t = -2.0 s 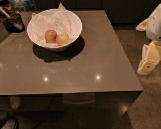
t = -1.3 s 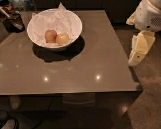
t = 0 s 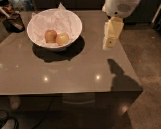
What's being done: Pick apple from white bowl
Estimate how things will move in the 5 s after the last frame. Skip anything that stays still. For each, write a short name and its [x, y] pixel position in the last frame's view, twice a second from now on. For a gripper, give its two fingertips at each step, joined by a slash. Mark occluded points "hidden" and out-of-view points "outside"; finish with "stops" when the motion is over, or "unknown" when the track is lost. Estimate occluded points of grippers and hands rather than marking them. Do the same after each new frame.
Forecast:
robot gripper with yellow fingers: [106, 49]/[103, 10] [93, 43]/[90, 6] [90, 42]/[87, 5] [85, 37]/[82, 5] [79, 33]/[78, 4] [75, 30]/[74, 4] [72, 30]/[71, 5] [68, 30]/[67, 6] [65, 33]/[65, 8] [65, 35]/[66, 11] [65, 37]/[66, 14]

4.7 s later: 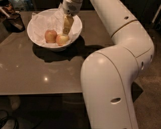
robot gripper with yellow fingers: [65, 36]/[66, 12] [65, 37]/[67, 15] [66, 39]/[67, 17] [64, 39]/[65, 18] [62, 40]/[63, 18] [61, 40]/[62, 18] [60, 41]/[61, 19] [59, 41]/[59, 20] [58, 42]/[59, 21] [59, 43]/[60, 22] [60, 44]/[61, 23]

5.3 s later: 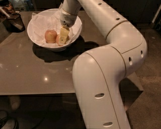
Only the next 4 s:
yellow-red apple: [63, 40] [63, 40] [62, 40] [62, 40] [63, 40] [63, 38] [62, 35] [59, 30] [55, 27]
robot gripper with yellow fingers: [61, 45]/[62, 24] [62, 45]/[63, 25] [63, 46]/[64, 26] [63, 46]/[64, 31] [63, 45]/[64, 34] [63, 44]/[63, 33] [62, 42]/[63, 29] [60, 38]/[60, 25] [56, 36]/[57, 20]

